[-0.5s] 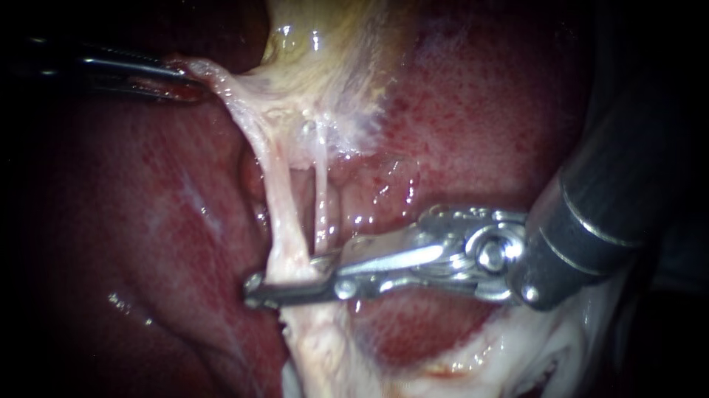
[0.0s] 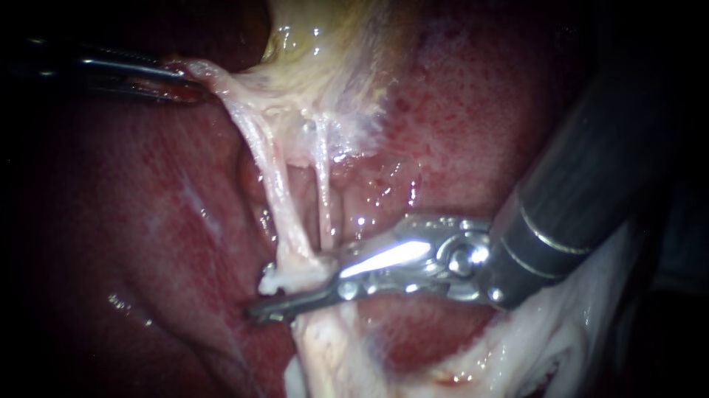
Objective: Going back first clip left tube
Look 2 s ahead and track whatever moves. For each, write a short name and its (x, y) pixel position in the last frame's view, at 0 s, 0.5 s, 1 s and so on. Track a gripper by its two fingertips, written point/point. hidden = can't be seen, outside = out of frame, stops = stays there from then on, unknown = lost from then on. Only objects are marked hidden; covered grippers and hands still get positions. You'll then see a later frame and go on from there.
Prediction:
white surgical clip: (294, 277) (292, 277) (296, 280) (302, 283) (308, 287)
gallbladder with pale tubes: (311, 107) (311, 108) (315, 112) (319, 117) (323, 122)
left gripper: (206, 77)/(202, 95) (206, 79)/(201, 97) (214, 87)/(207, 103) (223, 95)/(216, 111) (233, 104)/(225, 118)
right gripper: (265, 271)/(248, 314) (323, 230)/(310, 290) (361, 216)/(353, 282) (395, 207)/(391, 278) (429, 199)/(429, 274)

